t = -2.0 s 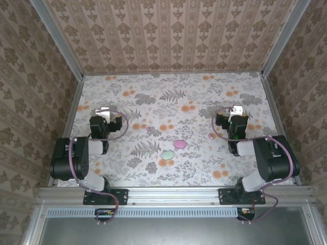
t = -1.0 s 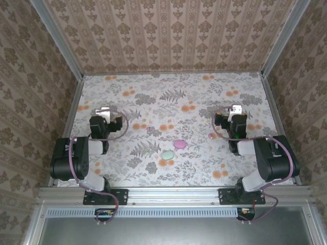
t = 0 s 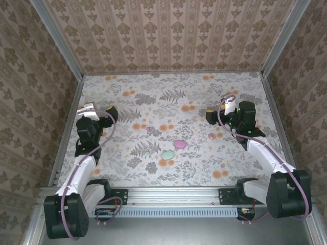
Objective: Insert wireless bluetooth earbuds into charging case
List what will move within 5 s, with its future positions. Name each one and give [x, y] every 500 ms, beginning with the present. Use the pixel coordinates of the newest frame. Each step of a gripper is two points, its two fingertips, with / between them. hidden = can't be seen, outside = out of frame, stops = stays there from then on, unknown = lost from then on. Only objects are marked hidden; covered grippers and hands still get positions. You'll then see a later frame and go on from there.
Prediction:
pink charging case: [179, 144] [179, 144] [179, 144] [179, 144] [179, 144] [179, 144] [176, 131] [172, 124] [172, 121] [171, 110] [171, 98]
robot's left gripper: [95, 110]/[112, 106] [116, 115]/[131, 114] [113, 117]/[129, 116] [111, 117]/[128, 117] [110, 117]/[128, 117] [111, 118]/[128, 117] [124, 113]/[138, 114] [159, 115]/[169, 119] [169, 117]/[173, 118] [167, 110]/[169, 109] [168, 87]/[169, 85]
robot's right gripper: [207, 109]/[220, 103] [184, 138]/[186, 127] [183, 149]/[183, 136] [180, 147]/[181, 137] [181, 148]/[181, 139] [181, 147]/[181, 140] [176, 133]/[177, 126] [171, 126]/[173, 119] [171, 123]/[173, 116] [178, 113]/[184, 101] [181, 97]/[187, 85]

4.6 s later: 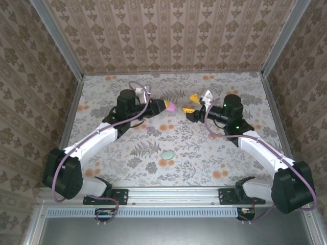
pink charging case: [170, 107] [171, 96] [172, 86] [171, 85] [170, 85] [171, 84] [171, 86] stops
robot's left gripper: [166, 105]/[168, 104] [168, 87]/[169, 85] [169, 85]/[170, 83] [168, 84]/[169, 82] [167, 83]/[168, 81] [153, 84]/[159, 88] [162, 89]/[165, 97] [166, 87]/[168, 96] [168, 88]/[170, 95] [170, 87]/[172, 94] [171, 89]/[172, 95]
robot's right gripper: [183, 108]/[190, 97] [180, 95]/[185, 83] [175, 90]/[177, 80] [171, 89]/[173, 78] [171, 88]/[172, 80] [173, 85]/[174, 80] [174, 89]/[174, 84] [174, 92]/[173, 86] stops

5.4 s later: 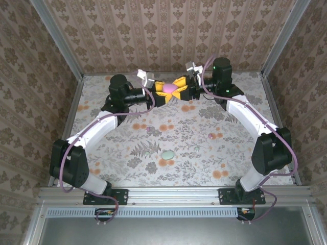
robot's right gripper: [173, 92]/[172, 86] [173, 91]/[172, 85] [173, 91]/[172, 85] [173, 92]/[172, 85] [173, 93]/[173, 85] [175, 89]/[176, 78] [178, 88]/[182, 81] [176, 89]/[181, 84] [176, 87]/[180, 82] [177, 79]/[182, 75] [183, 69]/[188, 71]

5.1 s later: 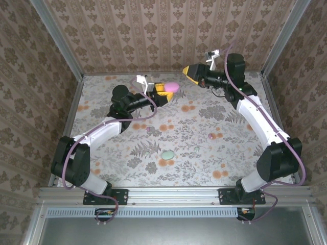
robot's right gripper: [183, 70]/[187, 73] [177, 82]/[181, 85] [172, 84]/[173, 88] [173, 83]/[174, 87] [175, 81]/[176, 85] [173, 84]/[174, 87] [173, 82]/[174, 85] stops

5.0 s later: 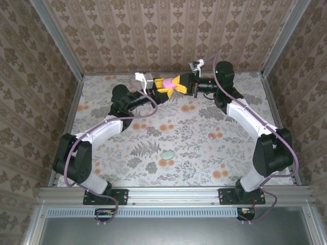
robot's left gripper: [170, 82]/[173, 88] [170, 82]/[173, 89] [171, 83]/[173, 88] [171, 83]/[173, 88] [171, 84]/[173, 88] [172, 85]/[174, 90] [172, 86]/[174, 90] stops
robot's right gripper: [173, 81]/[173, 84] [172, 81]/[172, 84] [172, 81]/[173, 86] [179, 82]/[182, 84] [177, 91]/[181, 89] [175, 86]/[180, 85] [176, 80]/[180, 80] [177, 75]/[183, 76] [217, 74]/[227, 80] [210, 121]/[216, 125] [208, 133]/[214, 134]

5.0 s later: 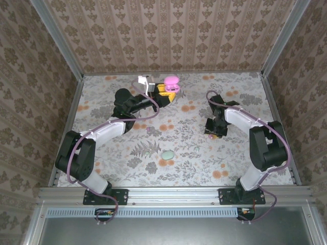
robot's right gripper: [208, 133]/[214, 134] [207, 133]/[212, 135] [207, 134]/[212, 136] [207, 133]/[212, 135] [208, 134]/[213, 135] [209, 134]/[213, 135] [210, 133]/[213, 134] [210, 129]/[212, 129] [200, 108]/[203, 108] [188, 92]/[191, 91] [179, 87]/[182, 87]

